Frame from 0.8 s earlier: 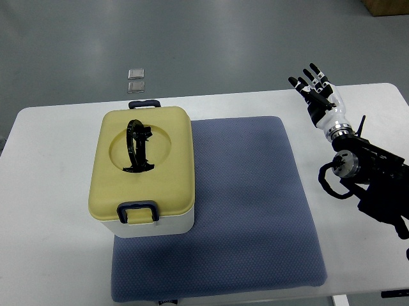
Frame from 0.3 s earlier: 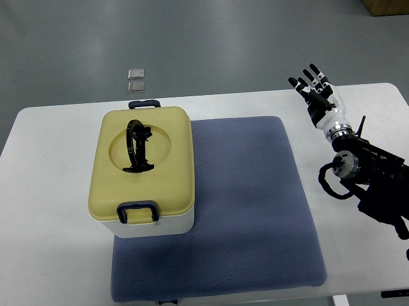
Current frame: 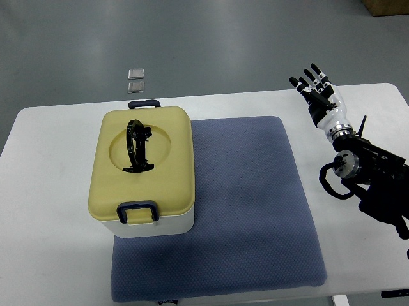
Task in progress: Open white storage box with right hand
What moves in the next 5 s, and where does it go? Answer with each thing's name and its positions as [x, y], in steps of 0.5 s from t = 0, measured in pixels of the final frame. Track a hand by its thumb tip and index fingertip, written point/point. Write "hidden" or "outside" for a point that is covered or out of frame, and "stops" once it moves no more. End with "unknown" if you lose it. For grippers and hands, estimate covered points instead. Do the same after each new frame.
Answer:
yellow box lid with black handle: [142, 162] [142, 162] [142, 162] [142, 162] [142, 162] [142, 162] [142, 162] [142, 162] [142, 162] [144, 161] [145, 142]
white and black five-fingered robot hand: [304, 93]/[291, 79] [305, 91]/[293, 77] [258, 83]/[236, 53] [211, 75]/[178, 29] [164, 67]/[121, 5] [156, 110]/[105, 73] [156, 146]/[102, 133] [153, 155]/[109, 150] [149, 154]/[120, 155] [149, 150]/[131, 155] [150, 128]/[132, 134]

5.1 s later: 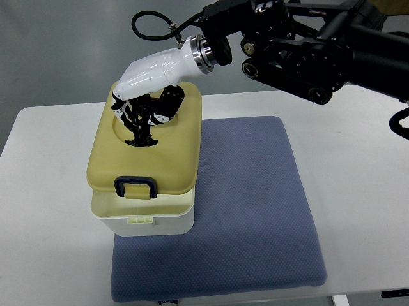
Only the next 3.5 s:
yellow box lid with black handle: [145, 137] [206, 87] [270, 97] [279, 137] [263, 159] [251, 171] stops
white and black five-fingered robot hand: [150, 123]/[132, 129] [213, 70]/[196, 73] [279, 81]/[263, 82] [286, 124]/[271, 124] [271, 147]/[256, 147] [256, 163]/[241, 162] [244, 143]/[229, 120] [232, 124]/[217, 79]

